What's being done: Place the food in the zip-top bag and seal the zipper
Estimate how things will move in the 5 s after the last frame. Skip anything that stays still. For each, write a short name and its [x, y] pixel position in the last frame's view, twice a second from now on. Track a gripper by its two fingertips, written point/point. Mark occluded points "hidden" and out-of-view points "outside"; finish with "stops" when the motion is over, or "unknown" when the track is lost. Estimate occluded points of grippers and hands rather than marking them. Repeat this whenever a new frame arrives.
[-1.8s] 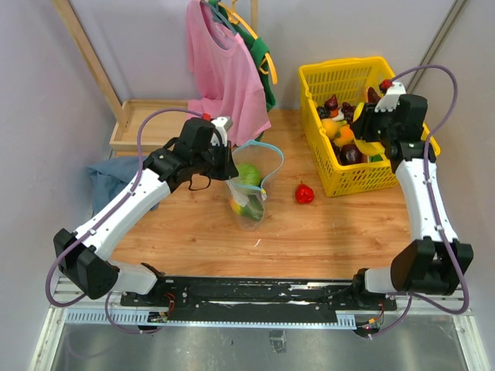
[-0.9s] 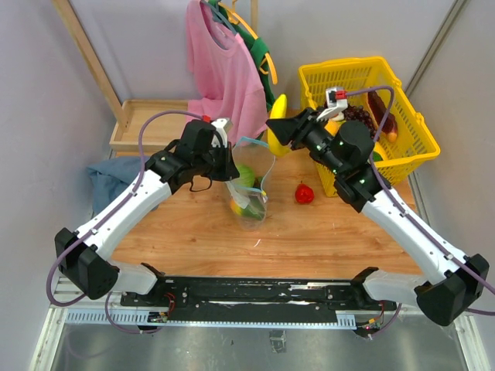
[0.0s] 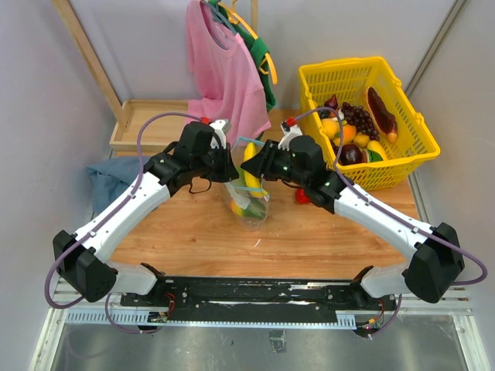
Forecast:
yellow banana: [252, 172] [251, 192] [253, 198] [257, 198] stops
robot's left gripper: [239, 175]/[239, 175] [239, 177]/[239, 177] [238, 178]/[238, 178] [233, 179]/[233, 179] [232, 183]/[232, 183] [227, 183]/[228, 183] [235, 181]/[235, 181] stops
robot's right gripper: [243, 165]/[249, 166] [244, 169]/[259, 167] [260, 158]/[278, 151] [256, 161]/[257, 160] [258, 163]/[258, 163] [255, 161]/[256, 161] [259, 156]/[260, 156] [255, 158]/[259, 156] [286, 149]/[306, 138] [343, 141]/[367, 139] [352, 140]/[373, 143]

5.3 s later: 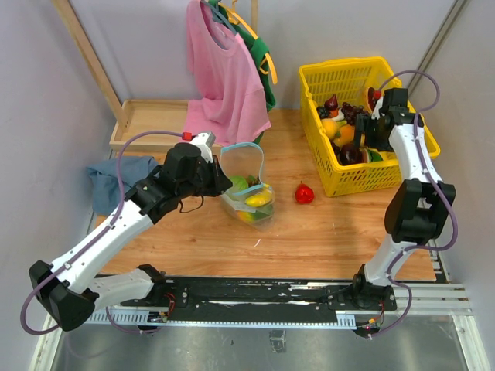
bunch of red berries with green leaves: hidden hidden hidden hidden hidden hidden hidden [376, 153] [354, 139] [297, 135] [246, 151]
robot's right gripper: [355, 148]/[379, 150] [366, 157]/[392, 161] [348, 155]/[370, 160] [370, 150]/[391, 153] [385, 162]/[401, 163] [369, 171]/[390, 172] [373, 171]/[379, 171] [381, 157]/[383, 157] [364, 130]/[366, 130] [301, 123]/[303, 123] [239, 147]/[241, 146]

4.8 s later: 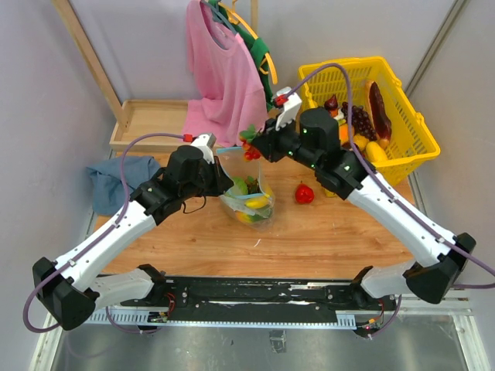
yellow banana: [259, 201] [259, 202] [259, 201] [259, 202] [259, 202] [257, 202] [255, 204] [255, 199] [261, 195] [265, 192] [266, 192]
bunch of red berries with green leaves: [250, 145] [238, 164] [248, 179] [249, 181] [248, 180] [247, 180] [244, 180] [243, 181] [243, 184] [244, 185] [246, 187]
robot's left gripper: [233, 182]/[233, 182] [233, 183]/[233, 183] [233, 183]/[233, 183] [233, 184]/[233, 184] [234, 184]/[234, 184] [221, 177]/[227, 176] [206, 166]/[215, 164] [209, 165]/[209, 165] [194, 173]/[197, 172] [206, 154]/[222, 159] [245, 163]/[254, 182]
robot's right gripper: [253, 140]/[255, 139] [237, 161]/[238, 160] [235, 173]/[250, 161] [256, 192]/[272, 172] [260, 204]/[267, 193] [261, 198]/[262, 197] [261, 201]/[261, 200] [265, 197]/[266, 196] [270, 189]/[271, 188] [274, 187]/[275, 185] [275, 187]/[276, 185]

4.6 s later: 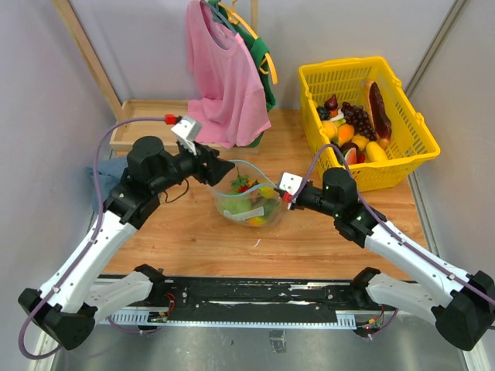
robot's left gripper: [220, 153]/[234, 163] [247, 161]/[254, 181] [259, 168]/[260, 184] [263, 181]/[263, 182] [260, 187]/[260, 187] [262, 181]/[262, 188] [273, 183]/[273, 196] [279, 191]/[279, 191] [275, 187]/[275, 187] [275, 188]/[275, 188] [276, 184]/[276, 187]

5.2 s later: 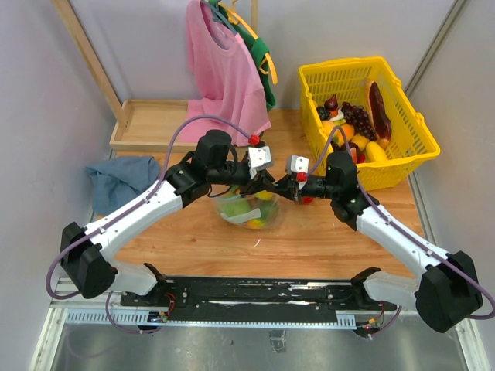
robot's left gripper: [275, 183]/[275, 187] [271, 186]/[271, 186] [272, 187]/[272, 187] [270, 186]/[271, 190] [271, 184]/[272, 190] [272, 187]/[272, 187] [268, 186]/[268, 186] [264, 185]/[264, 185] [267, 178]/[270, 188] [274, 187]/[274, 189] [269, 188]/[269, 189]

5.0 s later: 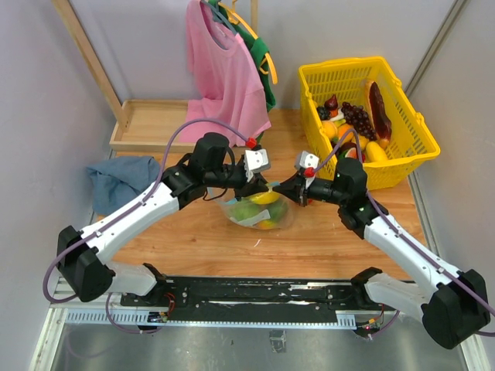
clear zip-top bag: [254, 205] [252, 206] [252, 206] [249, 203] [247, 202] [247, 202] [247, 203] [248, 205] [248, 213] [250, 216] [251, 216]
yellow banana: [265, 198] [265, 200] [266, 199] [263, 196] [259, 193] [260, 193] [262, 190] [258, 188] [259, 195] [265, 198] [265, 196]
bunch of red berries with green leaves: hidden hidden hidden hidden hidden hidden hidden [247, 195] [247, 204] [251, 205] [252, 203]
robot's left gripper: [268, 188]/[268, 189] [266, 190]/[267, 191] [267, 189]/[267, 191] [263, 186]/[264, 187] [259, 185]/[259, 187] [261, 187]/[262, 188] [260, 185]/[261, 186] [251, 186]/[251, 187] [249, 194]/[249, 195] [253, 196]/[254, 197] [253, 193]/[253, 194]
robot's right gripper: [274, 187]/[274, 186] [271, 191]/[272, 185] [270, 186]/[270, 185] [277, 180]/[277, 179] [277, 183]/[279, 176] [268, 184]/[269, 177] [277, 175]/[277, 174] [288, 168]/[288, 168] [277, 183]/[281, 170] [265, 196]/[266, 184] [268, 188]/[268, 187]

